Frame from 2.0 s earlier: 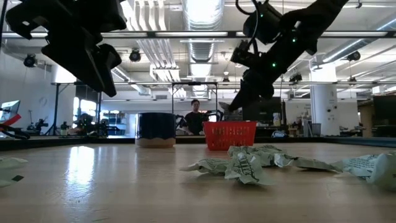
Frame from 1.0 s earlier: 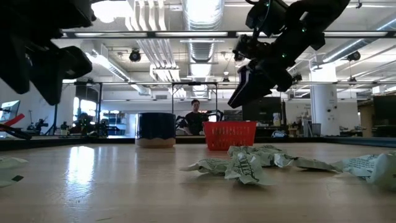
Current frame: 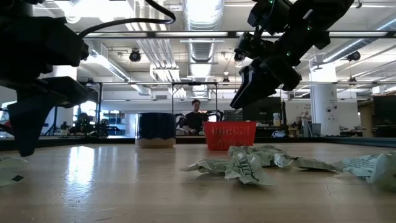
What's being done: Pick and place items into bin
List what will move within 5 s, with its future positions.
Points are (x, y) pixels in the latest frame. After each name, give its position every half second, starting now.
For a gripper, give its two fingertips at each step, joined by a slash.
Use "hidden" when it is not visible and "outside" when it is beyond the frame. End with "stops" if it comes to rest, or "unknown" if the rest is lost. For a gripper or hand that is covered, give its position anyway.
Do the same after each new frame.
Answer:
pale green printed packet: (10, 163) (8, 164) (28, 161) (147, 113) (204, 88) (223, 94) hidden hidden hidden hidden hidden
robot's left gripper: (23, 154)/outside (17, 166)/outside (28, 159)/(27, 159) (147, 112)/(147, 112) (205, 83)/(205, 83) (225, 100)/(225, 100) (223, 99)/(225, 103) (217, 97)/(218, 101) (215, 93)/(216, 97) stops
robot's right gripper: (235, 107)/(232, 106) (235, 107)/(232, 106) (236, 108)/(234, 107) (252, 112)/(249, 112) (290, 98)/(286, 100) (317, 105)/(313, 106) (355, 117)/(350, 118) outside outside outside outside

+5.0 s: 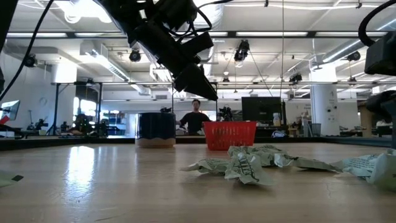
pale green printed packet: (394, 154) (383, 150) (321, 123) (252, 99) (232, 98) hidden hidden hidden hidden hidden hidden
robot's left gripper: (215, 94)/(216, 98) (214, 87)/(215, 91) (187, 63)/(187, 64) (151, 52)/(148, 50) (132, 61)/(125, 59) (125, 67)/(117, 63) (49, 107)/(25, 97) outside outside outside outside
robot's right gripper: outside outside (319, 123)/(319, 123) (237, 91)/(237, 91) (229, 103)/(229, 103) (228, 103)/(230, 104) (230, 98)/(226, 98) (230, 98)/(226, 98) (234, 102)/(230, 103) stops

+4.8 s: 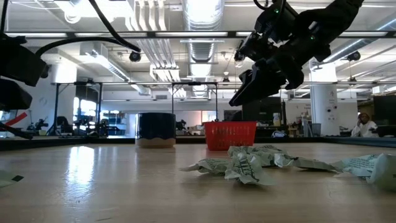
pale green printed packet: hidden (85, 117) (180, 84) (206, 94) (222, 100) hidden hidden hidden hidden hidden hidden
pale green printed packet: (269, 151) (269, 151) (269, 151) (269, 151) (269, 151) (267, 147) (263, 138) (245, 106) hidden hidden hidden
robot's left gripper: outside (93, 116)/(92, 117) (184, 84)/(184, 84) (212, 84)/(212, 84) (225, 101)/(226, 102) (214, 98)/(216, 99) (190, 66)/(190, 64) (164, 78)/(161, 74) (173, 86)/(167, 81) (217, 109)/(210, 112) (242, 136)/(238, 143)
robot's right gripper: (234, 103)/(231, 104) (235, 103)/(232, 104) (240, 105)/(236, 106) (249, 103)/(245, 105) (283, 121)/(276, 123) (270, 129)/(263, 129) (270, 152)/(266, 151) (246, 112)/(246, 112) (236, 107)/(236, 105) (241, 109)/(239, 105) (265, 111)/(261, 108)

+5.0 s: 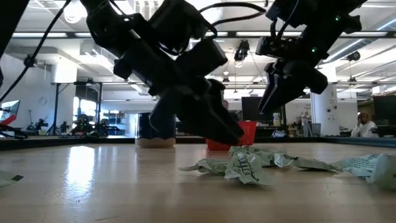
pale green printed packet: (242, 153) (242, 153) (243, 153) (244, 152) (243, 125) (242, 105) hidden hidden hidden hidden hidden
pale green printed packet: (266, 154) (266, 154) (266, 154) (266, 154) (266, 154) (266, 154) (266, 154) (266, 154) (267, 155) (249, 126) (231, 97)
robot's left gripper: (242, 136)/(238, 143) (238, 144)/(236, 148) (238, 145)/(235, 149) (237, 151)/(233, 158) (235, 150)/(235, 150) (228, 102)/(228, 103) (217, 112)/(219, 116) (209, 90)/(212, 95) (191, 67)/(191, 68) (141, 79)/(134, 77) (103, 88)/(68, 80)
robot's right gripper: (265, 111)/(261, 108) (269, 108)/(267, 106) (270, 109)/(267, 107) (270, 109)/(267, 107) (271, 111)/(269, 109) (277, 118)/(275, 116) (270, 102)/(264, 105) (273, 147)/(265, 147) (272, 153)/(270, 153) (252, 124)/(252, 124) (233, 100)/(233, 100)

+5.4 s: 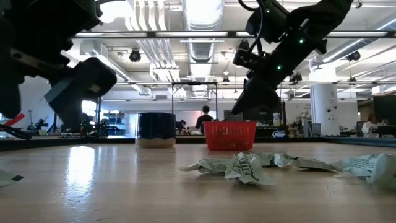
pale green packet with black mark: (6, 178) (6, 178) (20, 167) (121, 118) (206, 82) hidden hidden hidden hidden hidden hidden
pale green printed packet: hidden hidden hidden hidden hidden hidden hidden hidden hidden (271, 98) (238, 100)
robot's left gripper: (72, 126)/(19, 116) (23, 149)/outside (8, 182)/outside (159, 97)/(159, 97) (208, 83)/(208, 83) (233, 88)/(235, 93) (217, 69)/(219, 73) (182, 59)/(180, 58) (128, 52)/(119, 46) (60, 97)/(39, 90) (20, 106)/outside
robot's right gripper: (233, 112)/(234, 111) (232, 98)/(233, 95) (234, 74)/(234, 72) (254, 67)/(252, 66) (326, 75)/(317, 78) outside outside outside (363, 122)/(363, 122) (258, 96)/(258, 96) (235, 104)/(235, 103)

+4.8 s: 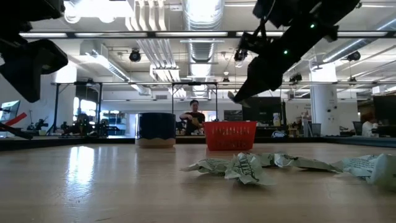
pale green printed packet: hidden hidden hidden (14, 142) (116, 100) (203, 70) (223, 87) hidden hidden hidden hidden
robot's left gripper: (33, 97)/outside outside outside (8, 146)/(6, 146) (166, 82)/(166, 82) (200, 71)/(200, 71) (226, 94)/(227, 95) (224, 95)/(227, 100) (216, 91)/(218, 94) (205, 88)/(206, 90) (149, 83)/(145, 82)
robot's right gripper: (236, 99)/(236, 99) (231, 101)/(232, 99) (228, 97)/(230, 95) (229, 95)/(231, 93) (273, 51)/(262, 58) (338, 43)/(316, 59) (380, 69)/(356, 85) outside outside outside (373, 93)/(372, 92)

